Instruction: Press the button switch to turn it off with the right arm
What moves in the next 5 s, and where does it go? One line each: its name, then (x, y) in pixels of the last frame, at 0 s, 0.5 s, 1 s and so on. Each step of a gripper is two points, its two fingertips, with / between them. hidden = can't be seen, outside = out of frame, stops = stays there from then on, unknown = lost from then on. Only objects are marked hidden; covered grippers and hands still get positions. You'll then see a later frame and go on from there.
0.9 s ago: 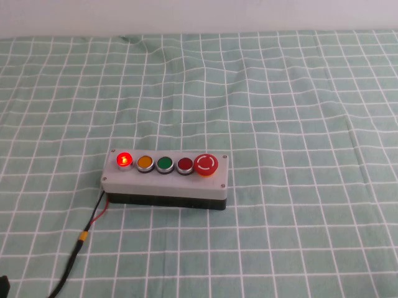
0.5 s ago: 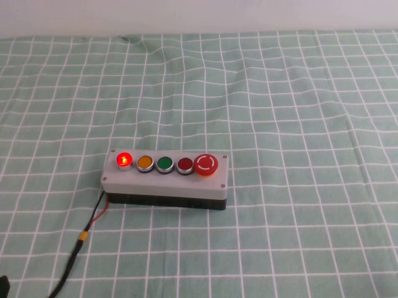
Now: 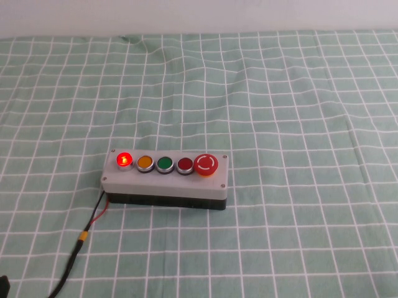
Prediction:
robot's right gripper: outside outside outside outside outside outside (346, 134)/(346, 134) (190, 114)/(190, 114) (111, 115)/(111, 115) (119, 151)/(119, 151) (107, 75)/(107, 75)

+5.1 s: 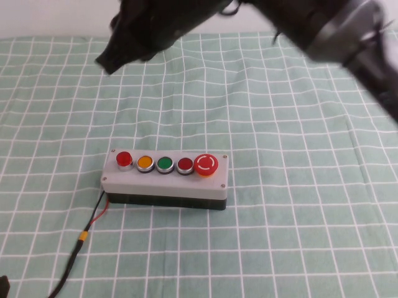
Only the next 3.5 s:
robot's right gripper: (115, 50)/(116, 50) outside (262, 73)/(262, 73) outside outside outside outside outside

